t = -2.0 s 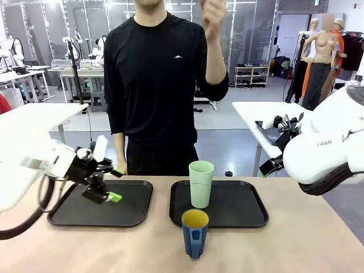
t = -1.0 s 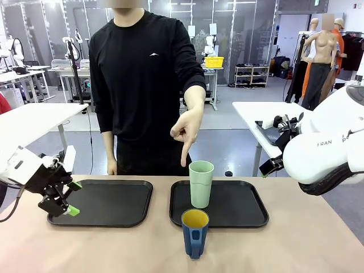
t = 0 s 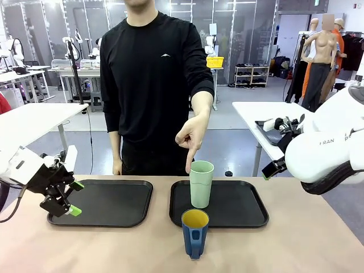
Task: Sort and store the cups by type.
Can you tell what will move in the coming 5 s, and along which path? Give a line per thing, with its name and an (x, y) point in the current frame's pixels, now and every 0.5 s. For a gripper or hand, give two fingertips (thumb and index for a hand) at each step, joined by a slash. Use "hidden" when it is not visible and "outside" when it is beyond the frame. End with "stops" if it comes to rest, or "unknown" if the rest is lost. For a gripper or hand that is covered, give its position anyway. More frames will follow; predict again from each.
robot's right gripper: (288, 168)/(266, 177) (304, 183)/(285, 194) (307, 182)/(292, 198) (297, 176)/(292, 199) (291, 179)/(288, 202) (277, 199)/(288, 223) (283, 203)/(295, 228) (258, 207)/(268, 233) (245, 197)/(255, 222) (243, 196)/(253, 220) (240, 196)/(250, 220)

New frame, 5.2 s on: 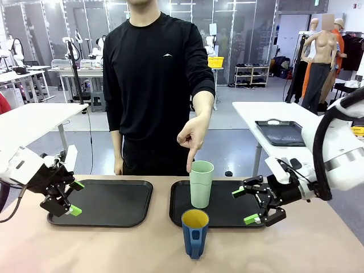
blue mug with yellow interior: (195, 233) (195, 233) (195, 233) (195, 233) (195, 233) (195, 233) (195, 233) (195, 234) (181, 228) (157, 218) (134, 208)
hand on the right: (183, 140)/(189, 172) (182, 139)/(188, 171) (181, 138)/(186, 170) (181, 139)/(185, 170) (180, 139)/(184, 170) (180, 139)/(184, 170) (181, 138)/(185, 170) (181, 138)/(185, 169) (185, 143)/(189, 169) (192, 151)/(195, 169) (199, 159)/(202, 169)
robot's right gripper: (234, 197)/(245, 221) (219, 203)/(230, 225) (205, 212)/(217, 234) (195, 218)/(206, 239) (188, 221)/(200, 243) (184, 223)/(197, 244) (183, 227)/(194, 245) (182, 232)/(189, 244) (178, 226)/(188, 242) (151, 212)/(157, 230) (124, 201)/(124, 218)

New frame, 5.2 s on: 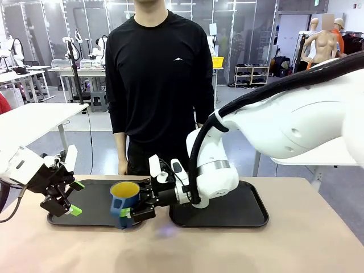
blue mug with yellow interior: (125, 204) (113, 193) (110, 187) (109, 191) (109, 197) stops
robot's right gripper: (117, 197)/(116, 213) (107, 187)/(101, 201) (108, 180)/(100, 192) (108, 185)/(99, 197) (109, 189)/(100, 201) (108, 192)/(99, 204) (109, 191)/(98, 205) (114, 191)/(101, 207) (114, 193)/(102, 209) (120, 194)/(108, 210) (132, 197)/(120, 214)

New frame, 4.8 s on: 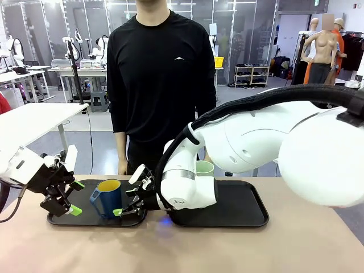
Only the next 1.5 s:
robot's right gripper: (127, 196)/(115, 213) (142, 198)/(130, 216) (149, 197)/(137, 215) (147, 198)/(135, 216)

